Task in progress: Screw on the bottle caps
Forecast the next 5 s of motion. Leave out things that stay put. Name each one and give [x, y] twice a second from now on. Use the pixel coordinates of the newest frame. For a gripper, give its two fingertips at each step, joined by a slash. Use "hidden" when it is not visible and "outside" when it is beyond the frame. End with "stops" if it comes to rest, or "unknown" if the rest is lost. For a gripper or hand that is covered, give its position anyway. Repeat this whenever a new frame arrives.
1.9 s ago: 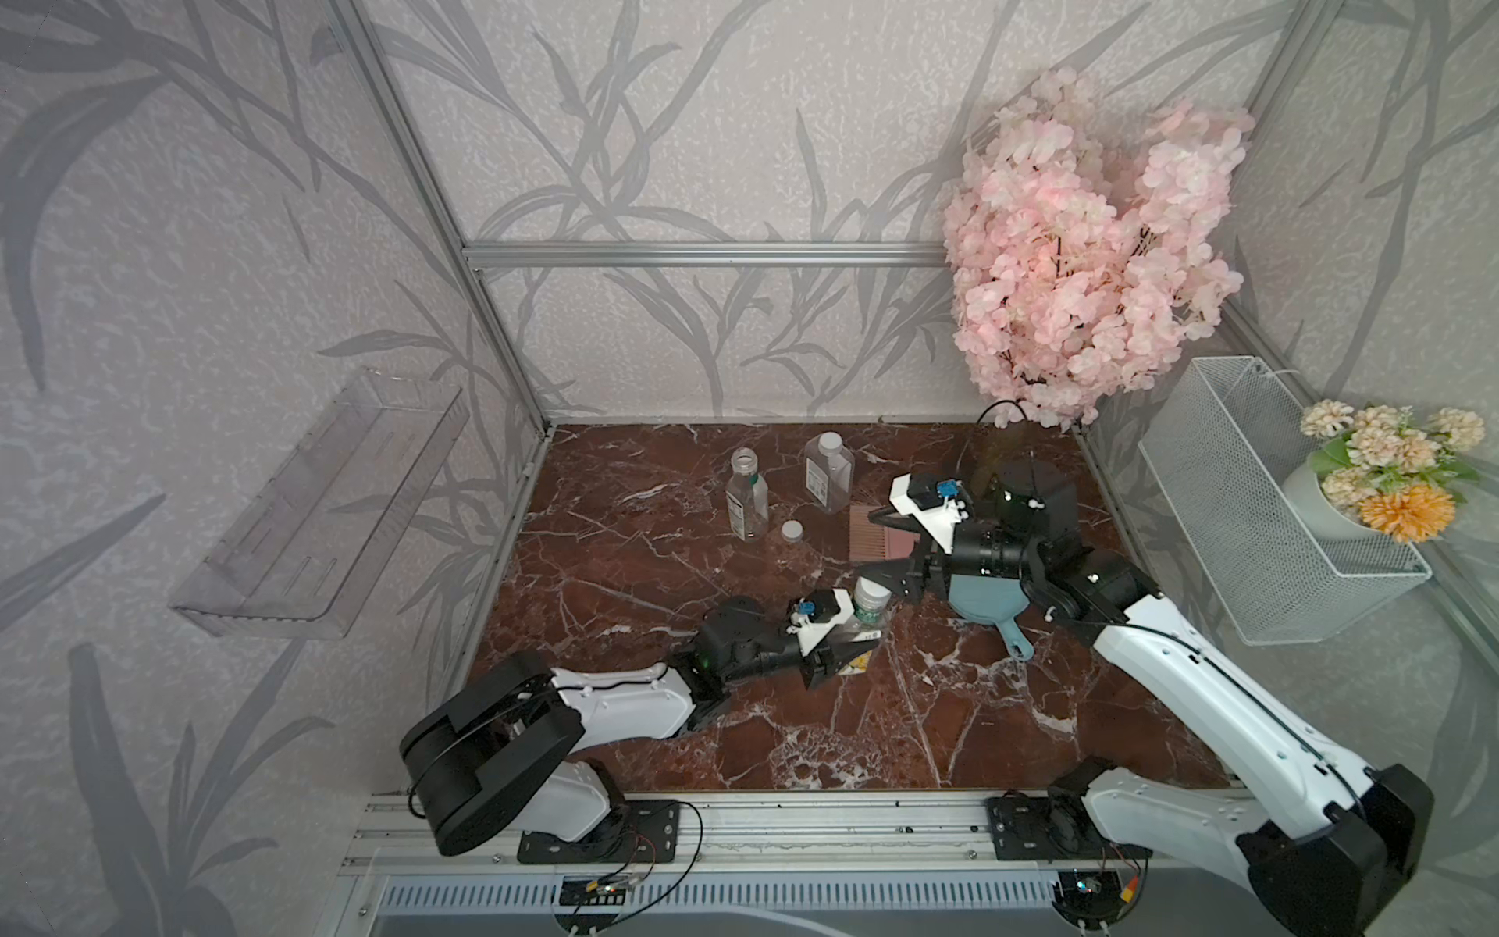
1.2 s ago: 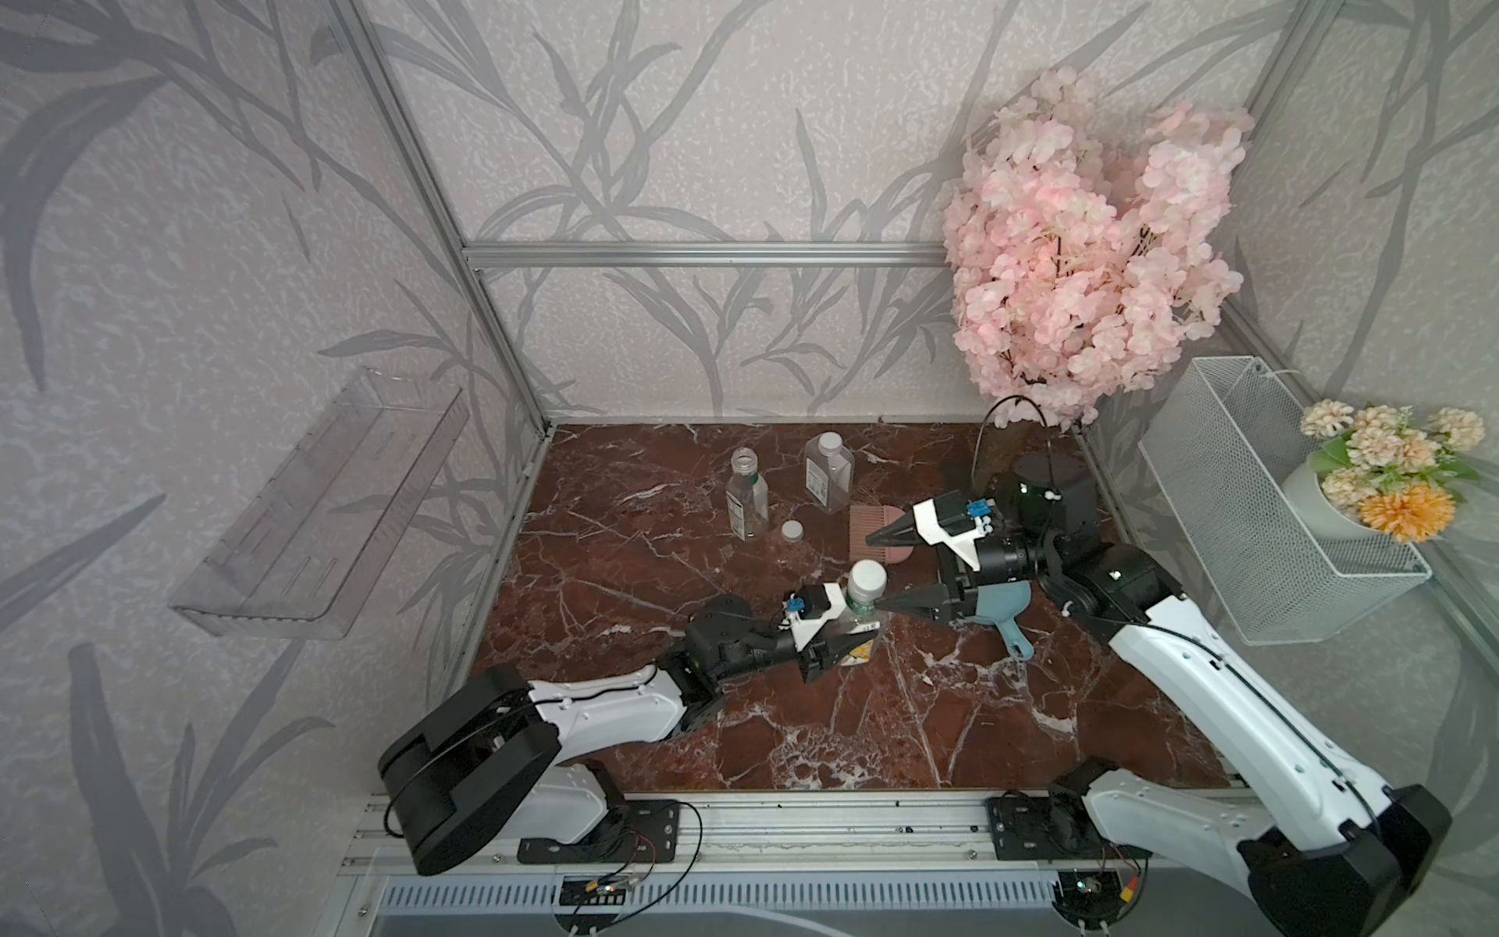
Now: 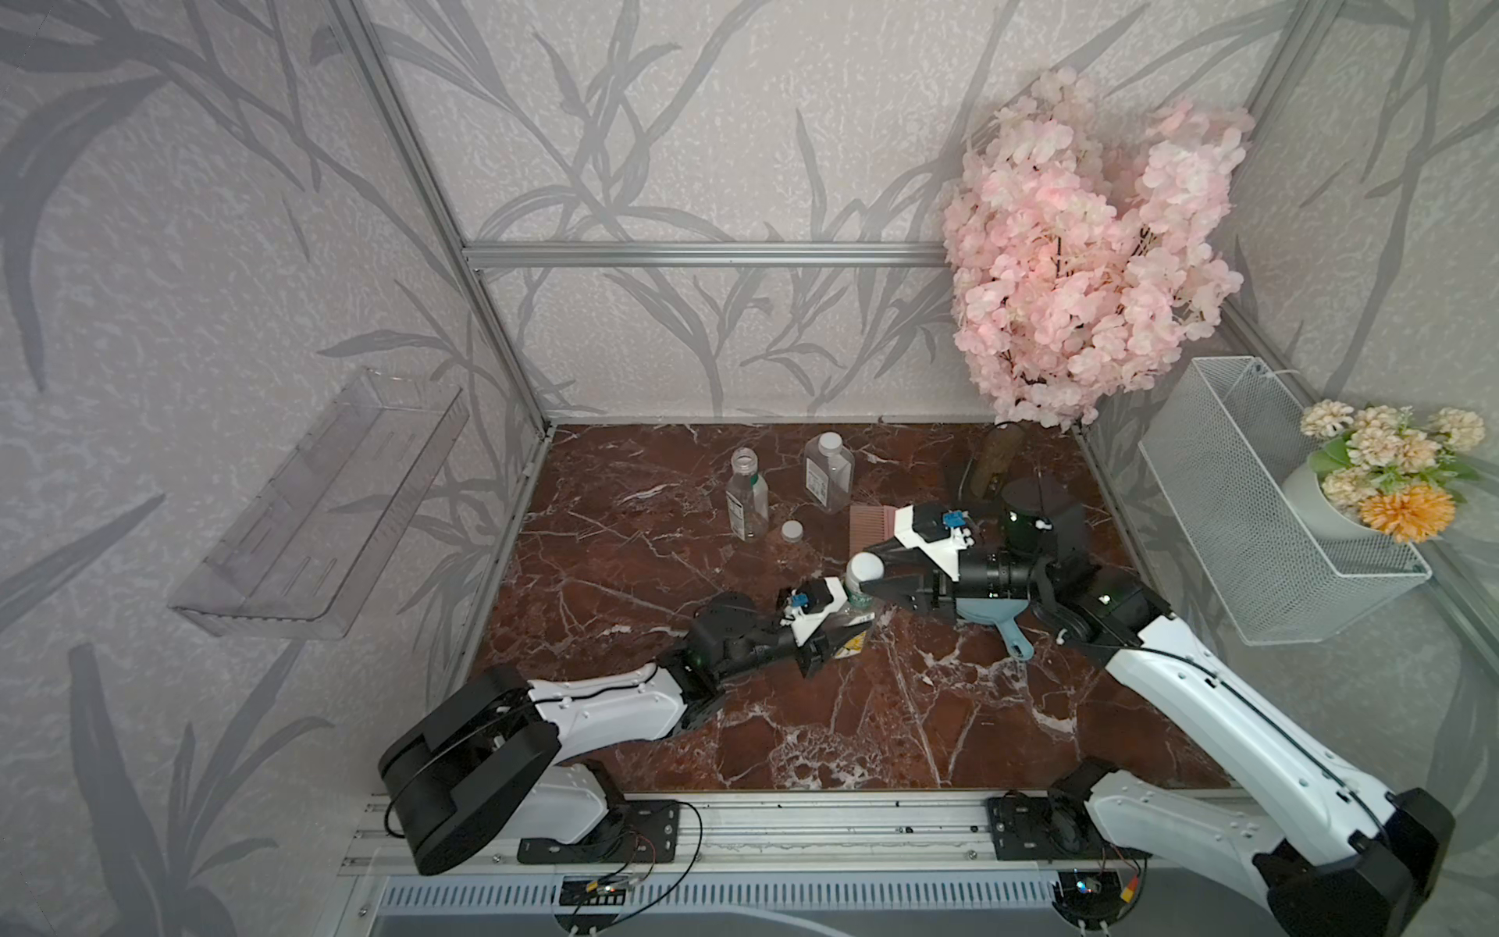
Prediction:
right gripper: [860, 586]/[860, 555] [838, 559]/[854, 534] [846, 565]/[867, 533] [882, 601]/[904, 542] [886, 613]/[899, 547] [869, 607]/[868, 548] [862, 603]/[853, 553] [862, 600]/[856, 556] [869, 602]/[867, 567] [862, 597]/[864, 562] [836, 560]/[852, 534]

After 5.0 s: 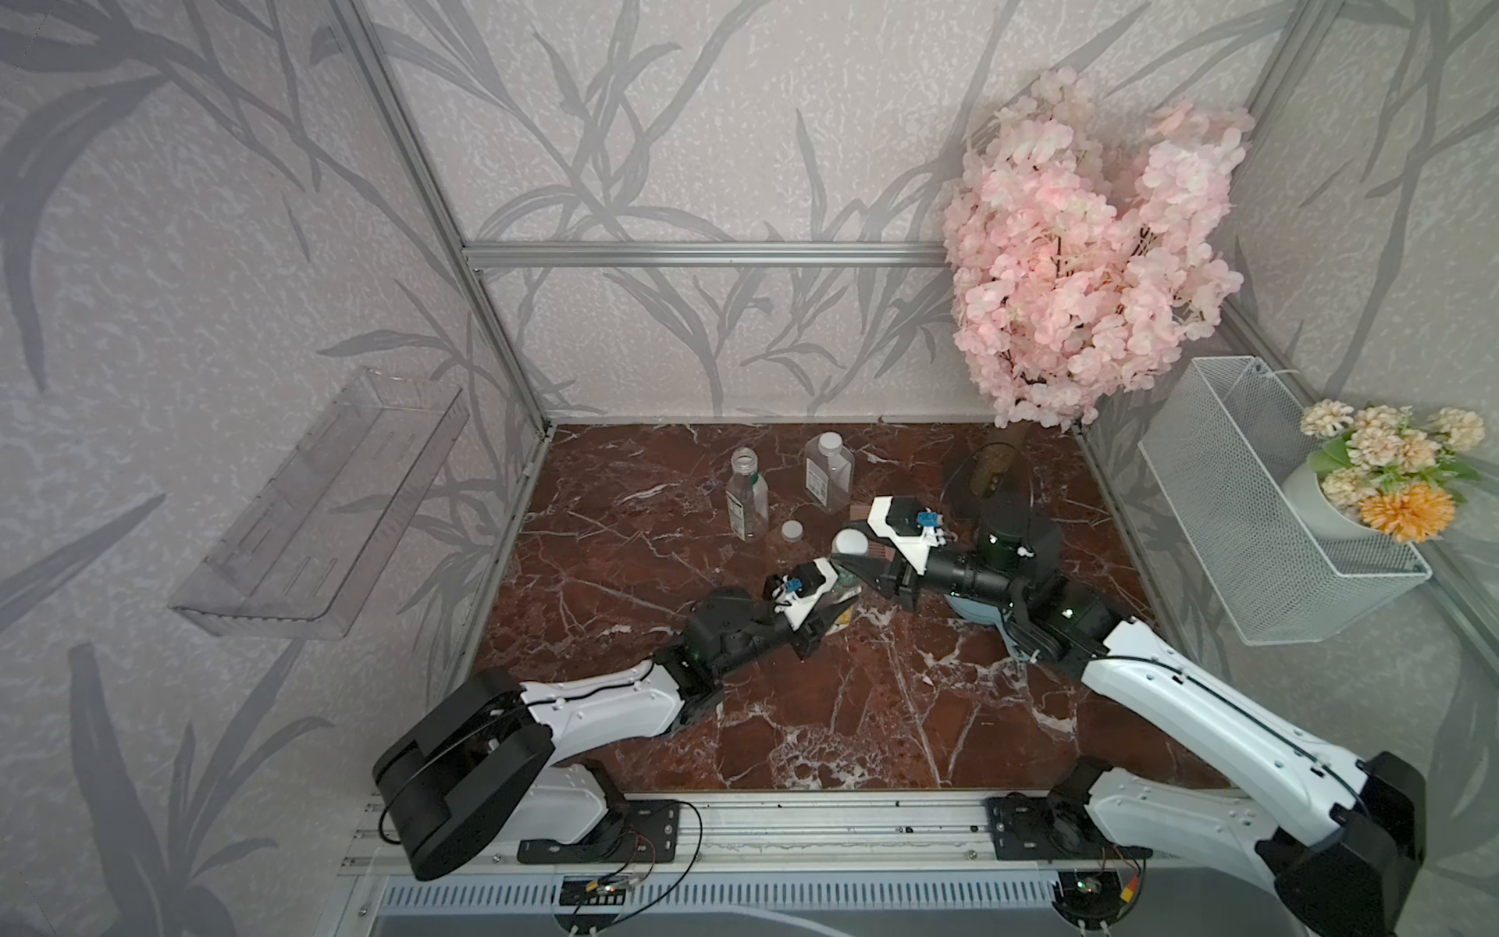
right gripper: [836, 560]/[852, 534] [825, 544]/[848, 523] [836, 553]/[854, 528] [841, 561]/[856, 533] [844, 567]/[857, 536] [846, 572]/[856, 538] [846, 572]/[855, 533] [845, 577]/[856, 526] [852, 580]/[860, 514] [851, 547]/[860, 483] [848, 553]/[856, 497]

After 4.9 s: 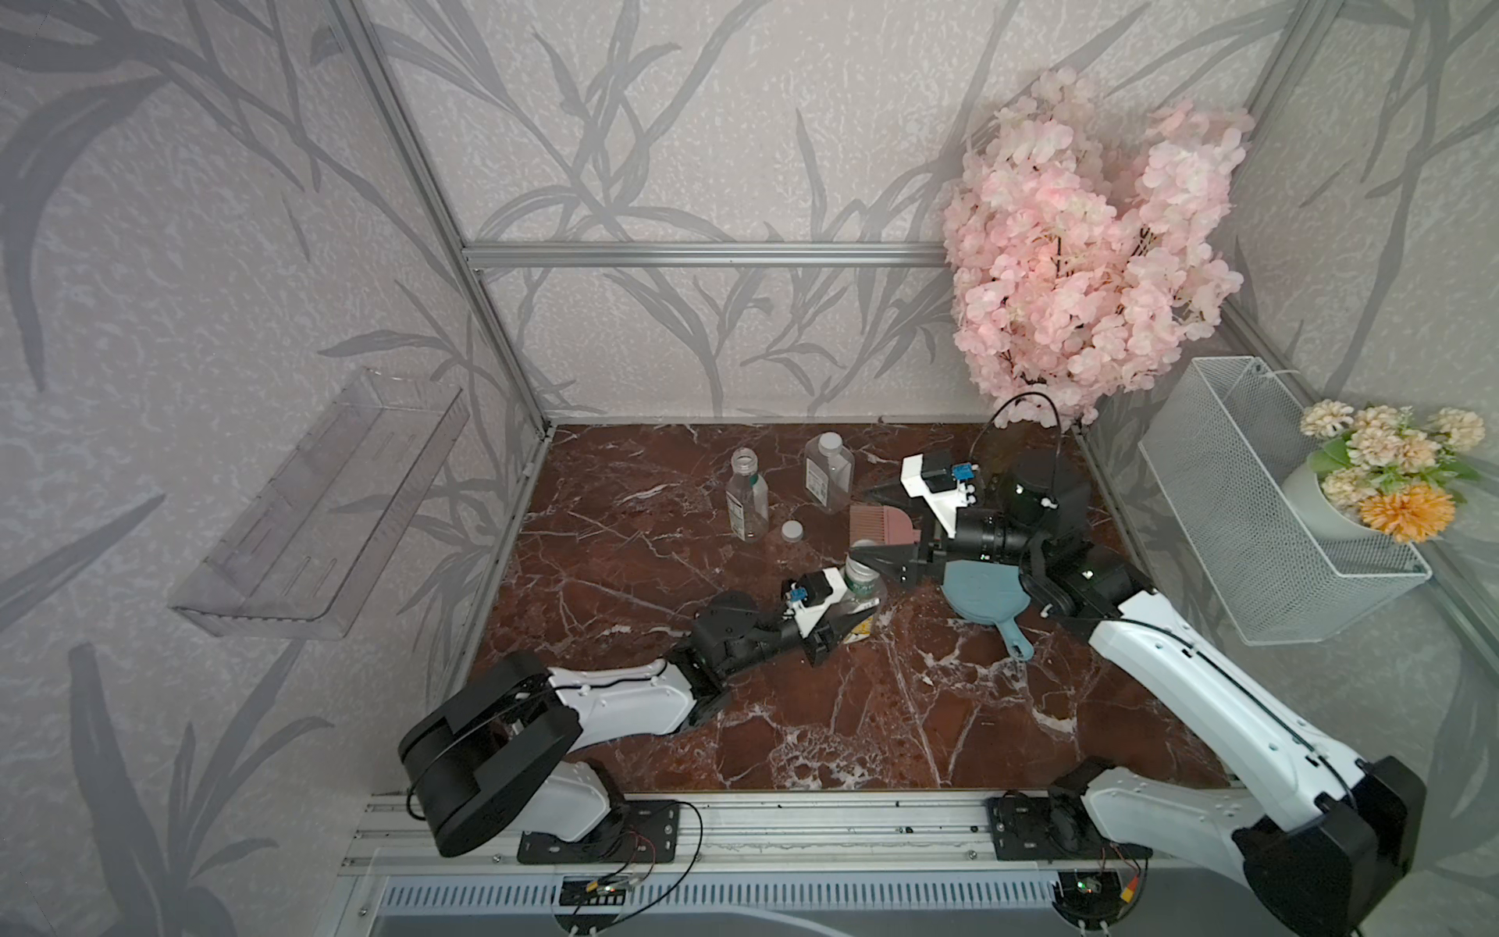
right gripper: [848, 553]/[855, 494] [848, 553]/[857, 504] [848, 546]/[855, 515] [848, 548]/[854, 523] [848, 550]/[853, 530] [852, 550]/[857, 525] [882, 555]/[881, 500] [873, 586]/[869, 526] [867, 585]/[865, 534] [862, 584]/[862, 543] [853, 579]/[859, 547]

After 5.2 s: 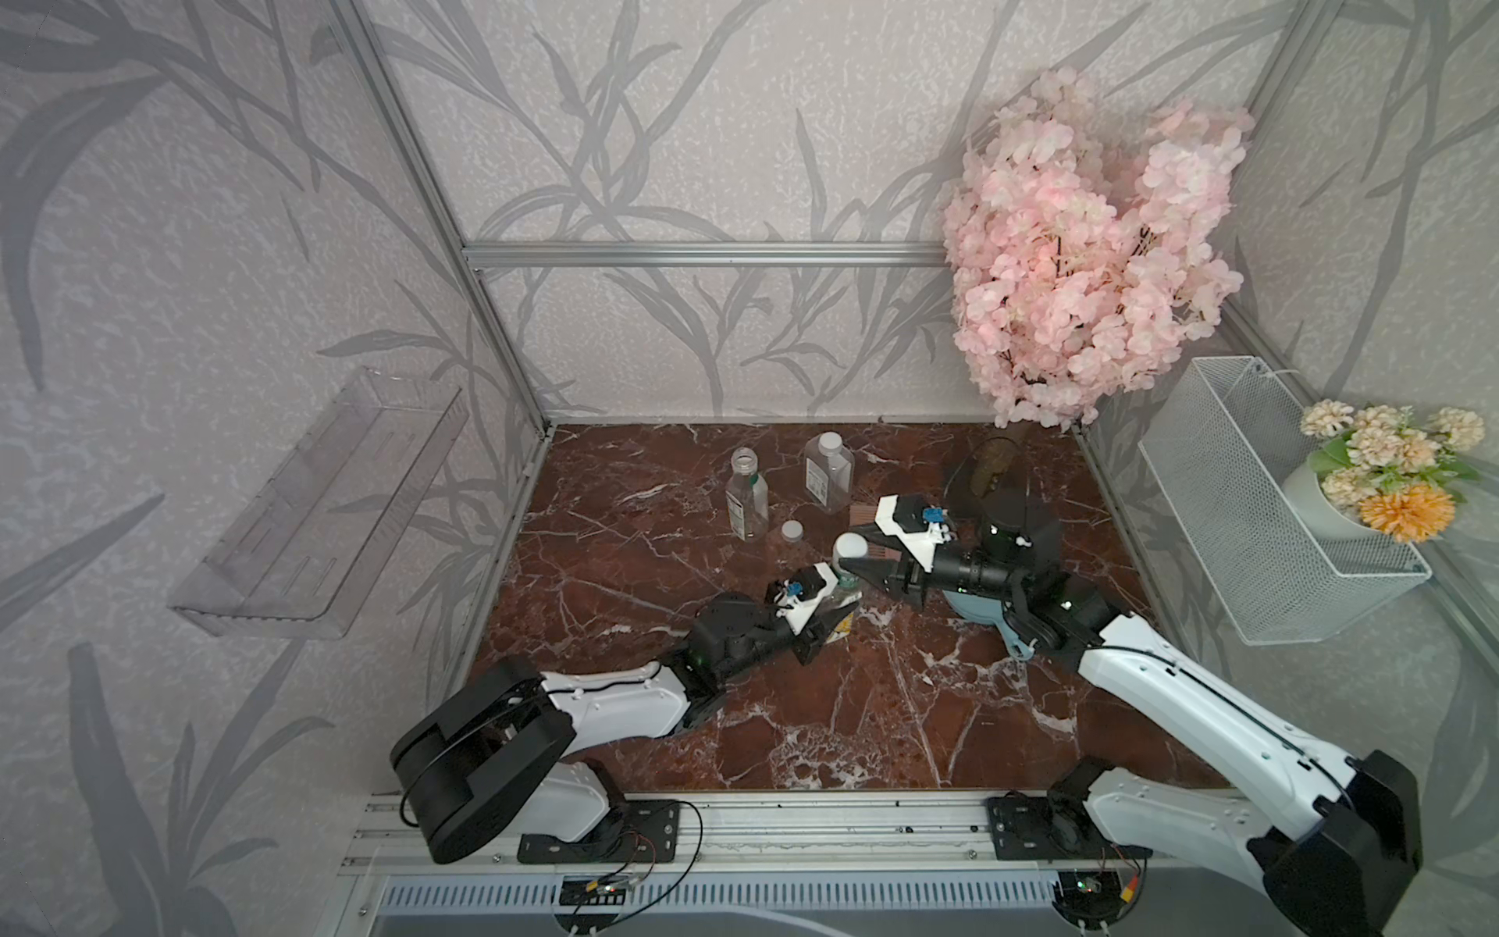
right gripper: [839, 562]/[855, 534] [815, 539]/[841, 520] [817, 546]/[852, 522] [869, 567]/[902, 514] [890, 580]/[899, 512] [868, 589]/[860, 525] [858, 594]/[851, 541] stops

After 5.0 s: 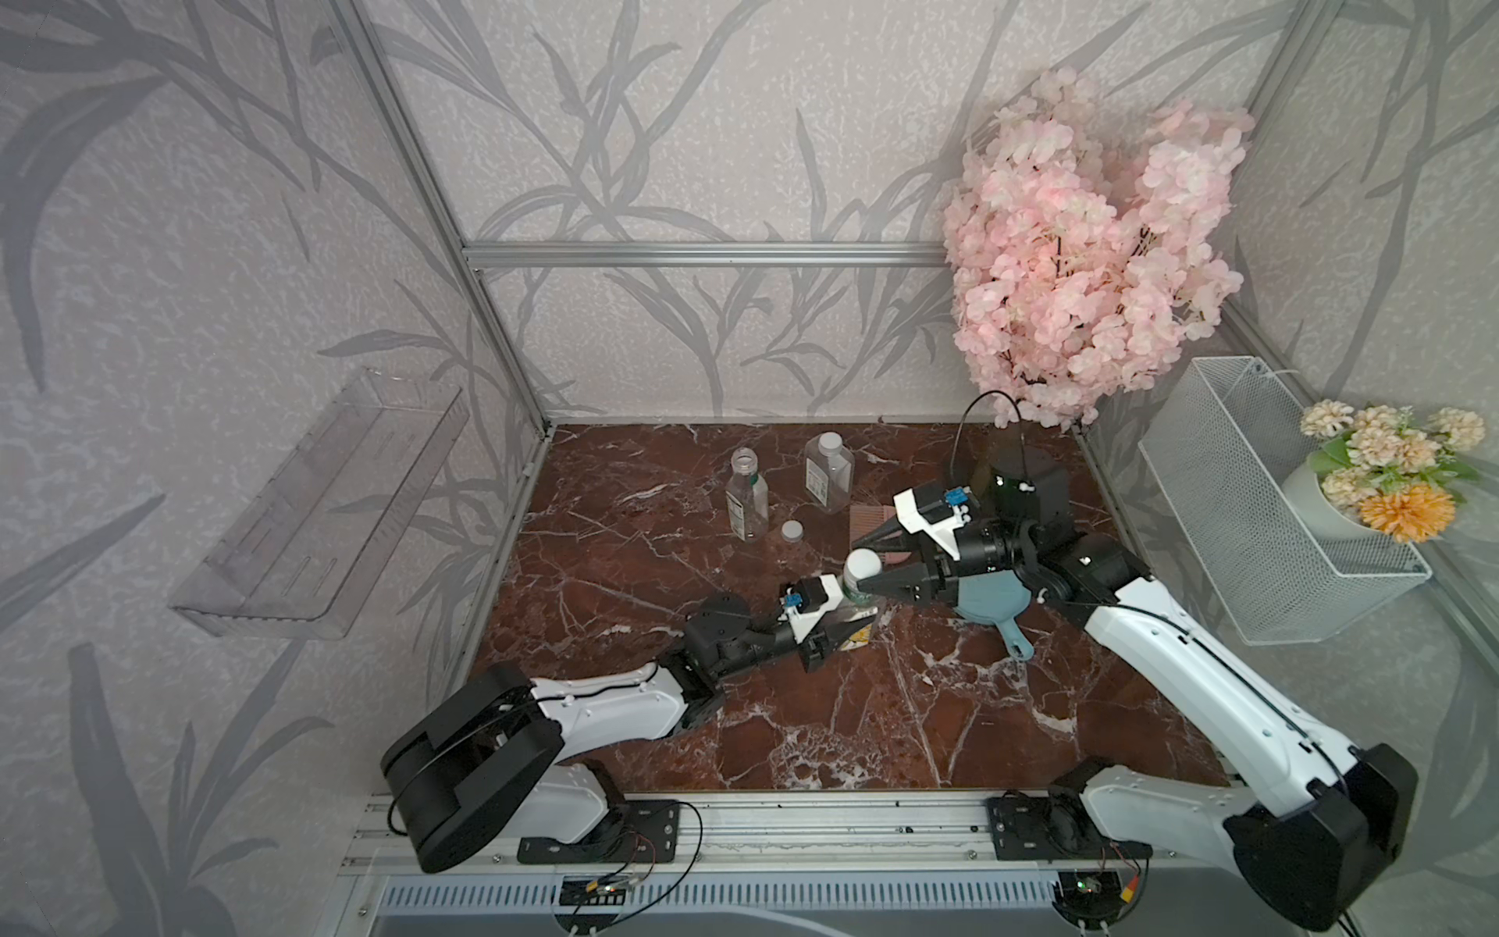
clear bottle with yellow label: [857, 604] [853, 598] [842, 587] [829, 574] [840, 577] [851, 587] [862, 612] [864, 614] [864, 614] [863, 612] [853, 601]
large white bottle cap: [862, 565] [859, 556] [848, 543] [834, 527] [844, 534] [854, 545] [869, 570] [869, 572] [869, 572] [868, 570] [861, 558]
left gripper: [876, 616]/[857, 595] [870, 609]/[850, 589] [857, 595]/[835, 578] [843, 581]/[820, 567] [854, 584]/[831, 569] [868, 595]/[845, 578] [881, 624]/[862, 602] [883, 625]/[864, 604] [883, 625]/[864, 604] [882, 624]/[862, 603] [871, 611]/[849, 592]
right gripper: [857, 583]/[855, 543] [851, 573]/[859, 539] [836, 557]/[854, 530] [817, 539]/[846, 520] [859, 579]/[893, 534] [899, 613]/[920, 544] [879, 608]/[869, 537] [872, 601]/[861, 542] [867, 595]/[859, 547] [861, 588]/[858, 550] [849, 574]/[858, 543]

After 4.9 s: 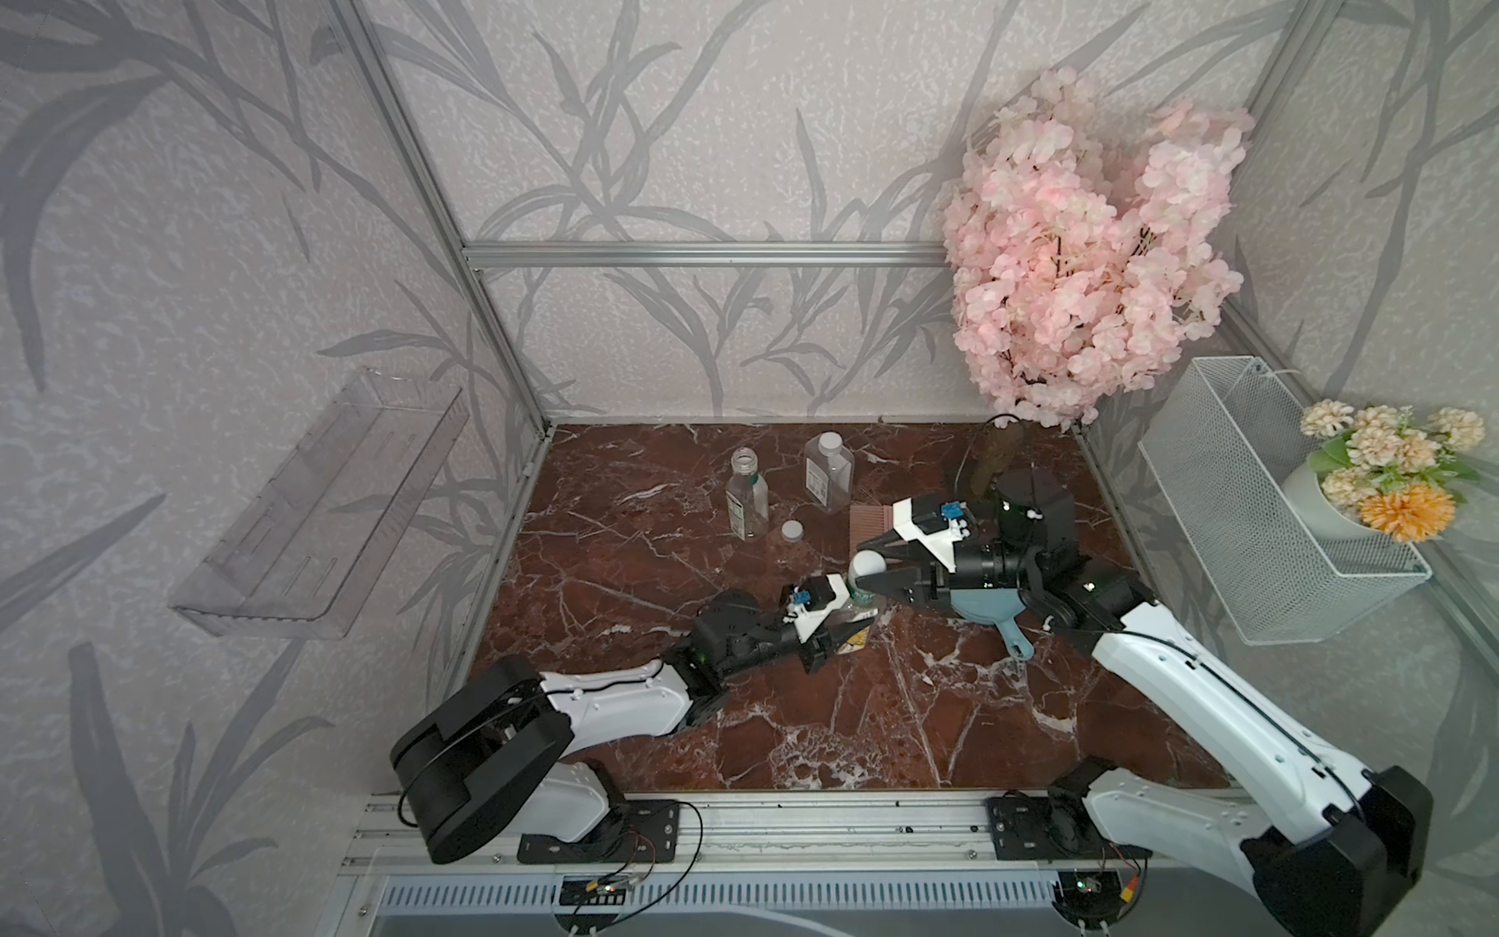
clear bottle with yellow label: [857, 607] [836, 579] [830, 575] [832, 575] [847, 592] [864, 617] [867, 623] [860, 613] [849, 598] [836, 583] [843, 583]
large white bottle cap: [867, 565] [841, 534] [832, 529] [835, 531] [851, 551] [871, 580] [874, 586] [870, 573] [858, 559] stops
left gripper: [876, 618]/[855, 597] [850, 583]/[827, 569] [840, 578]/[817, 566] [846, 580]/[821, 567] [864, 601]/[841, 584] [883, 631]/[866, 608] [885, 635]/[869, 611] [877, 622]/[859, 601] [863, 606]/[842, 588] [848, 588]/[824, 574] [852, 590]/[829, 574]
right gripper: [855, 581]/[860, 548] [824, 546]/[850, 525] [814, 544]/[852, 523] [848, 584]/[889, 539] [873, 614]/[897, 554] [872, 618]/[870, 559] [871, 607]/[867, 567] [863, 592]/[867, 559] [846, 571]/[861, 546] [827, 548]/[855, 532] [841, 574]/[888, 539]

